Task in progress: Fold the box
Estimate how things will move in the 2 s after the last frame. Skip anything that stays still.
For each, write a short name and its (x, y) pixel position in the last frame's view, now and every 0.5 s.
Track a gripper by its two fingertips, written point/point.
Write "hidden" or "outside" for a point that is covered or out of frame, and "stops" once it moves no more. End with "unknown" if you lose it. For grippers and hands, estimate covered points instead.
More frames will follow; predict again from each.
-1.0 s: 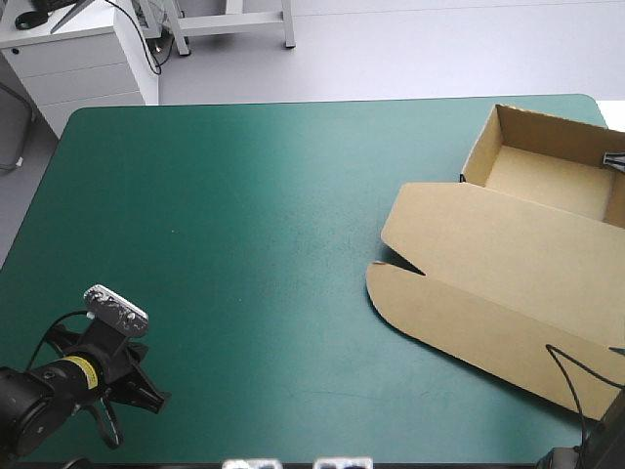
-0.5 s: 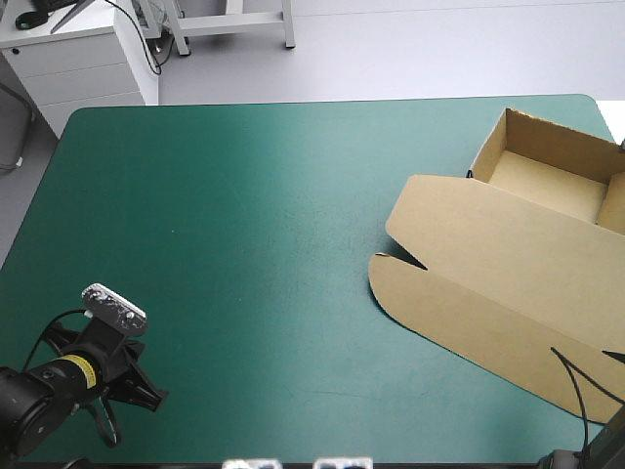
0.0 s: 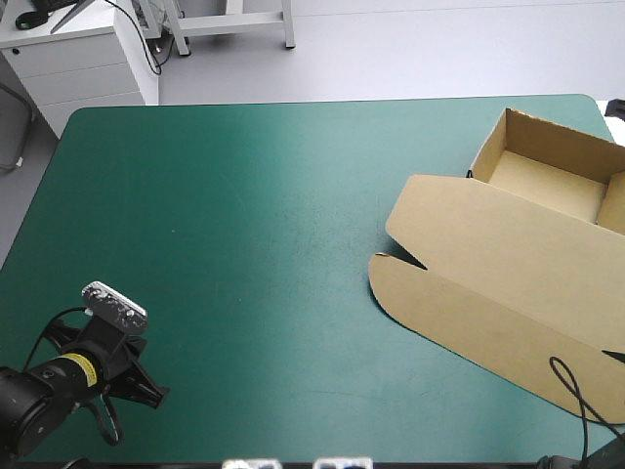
left gripper: (129, 333)/(145, 342) (142, 332)/(157, 340) (145, 338)/(161, 346) (143, 349)/(159, 356) (141, 359)/(157, 367)
right gripper: outside (525, 290)/(547, 279) (524, 308)/(546, 298) (521, 338)/(545, 328) (519, 367)/(543, 359)

